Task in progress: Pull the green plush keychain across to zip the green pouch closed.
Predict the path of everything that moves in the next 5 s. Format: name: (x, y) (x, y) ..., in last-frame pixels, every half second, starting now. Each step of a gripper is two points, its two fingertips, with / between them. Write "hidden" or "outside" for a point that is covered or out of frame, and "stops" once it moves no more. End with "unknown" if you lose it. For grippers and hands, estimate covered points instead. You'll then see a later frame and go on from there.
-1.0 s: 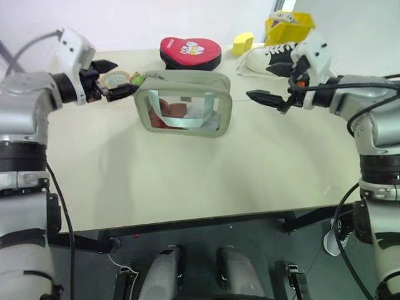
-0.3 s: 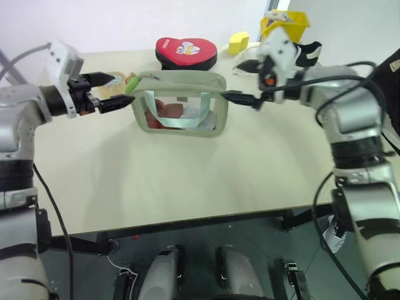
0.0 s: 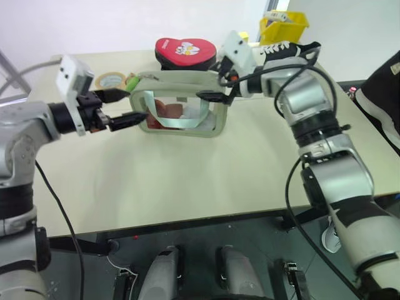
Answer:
green pouch with clear window: (179, 103) (178, 104) (195, 109) (187, 126) (189, 129) (190, 131) (192, 132) stops
green plush keychain: (131, 84) (131, 86) (148, 95) (133, 107) (135, 116) (136, 119) (138, 119) (141, 119) (141, 105) (155, 93) (172, 104)
left gripper: (131, 93)/(148, 115) (129, 99)/(150, 119) (127, 93)/(150, 112) (131, 93)/(152, 112) (118, 98)/(139, 121) (105, 93)/(128, 112) (112, 96)/(133, 113) (122, 98)/(140, 115) (132, 92)/(140, 101) (149, 84)/(152, 89) (139, 74)/(150, 92)
right gripper: (209, 68)/(196, 94) (197, 85)/(190, 97) (212, 94)/(208, 102) (207, 102)/(202, 111) (208, 115)/(204, 124) (215, 102)/(212, 129) (225, 111)/(222, 128) (234, 121)/(230, 128) stops

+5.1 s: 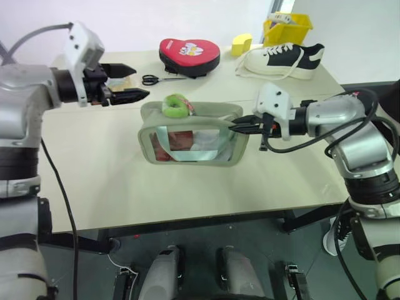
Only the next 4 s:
green pouch with clear window: (193, 134) (193, 134) (193, 134) (193, 134) (197, 134) (198, 133) (200, 132) stops
green plush keychain: (176, 106) (176, 106) (175, 107) (175, 107) (179, 107) (188, 96) (267, 100) (258, 145) (256, 141)
left gripper: (137, 71)/(150, 93) (143, 116)/(152, 137) (148, 128)/(151, 133) (148, 128)/(151, 132) (151, 128)/(154, 132) (151, 128)/(155, 132) (153, 126)/(157, 130) (157, 124)/(161, 130) (152, 114)/(162, 138)
right gripper: (231, 121)/(228, 128) (230, 121)/(227, 128) (230, 120)/(227, 127) (227, 74)/(222, 112) (177, 92)/(173, 120) (187, 97)/(185, 103) (267, 95)/(265, 100) (259, 143)/(254, 149) (285, 111)/(264, 135)

